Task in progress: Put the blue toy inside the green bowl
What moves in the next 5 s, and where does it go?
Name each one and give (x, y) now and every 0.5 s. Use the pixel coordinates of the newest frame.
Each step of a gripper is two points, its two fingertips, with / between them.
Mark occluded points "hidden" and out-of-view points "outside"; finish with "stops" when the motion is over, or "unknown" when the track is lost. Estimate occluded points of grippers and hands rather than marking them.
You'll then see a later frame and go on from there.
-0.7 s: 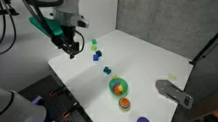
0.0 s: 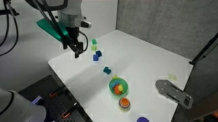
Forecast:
teal blue toy: (107, 70) (107, 70) (107, 70) (107, 70) (107, 70) (107, 70) (108, 71) (110, 70) (114, 69) (120, 70) (124, 75)
gripper: (76, 58)/(66, 50) (86, 59)/(76, 52) (94, 61)/(85, 55) (102, 63)/(94, 58) (106, 66)/(100, 61) (107, 69)/(103, 64) (107, 72)/(102, 67) (108, 70)/(105, 68) (111, 67)/(111, 67) (116, 68)/(116, 67) (121, 76)/(121, 75)

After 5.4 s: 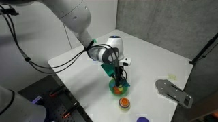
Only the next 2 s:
gripper: (120, 84)/(120, 84) (117, 85)/(115, 83) (118, 78)/(113, 72) (113, 66)/(106, 60) (104, 56)/(97, 50)

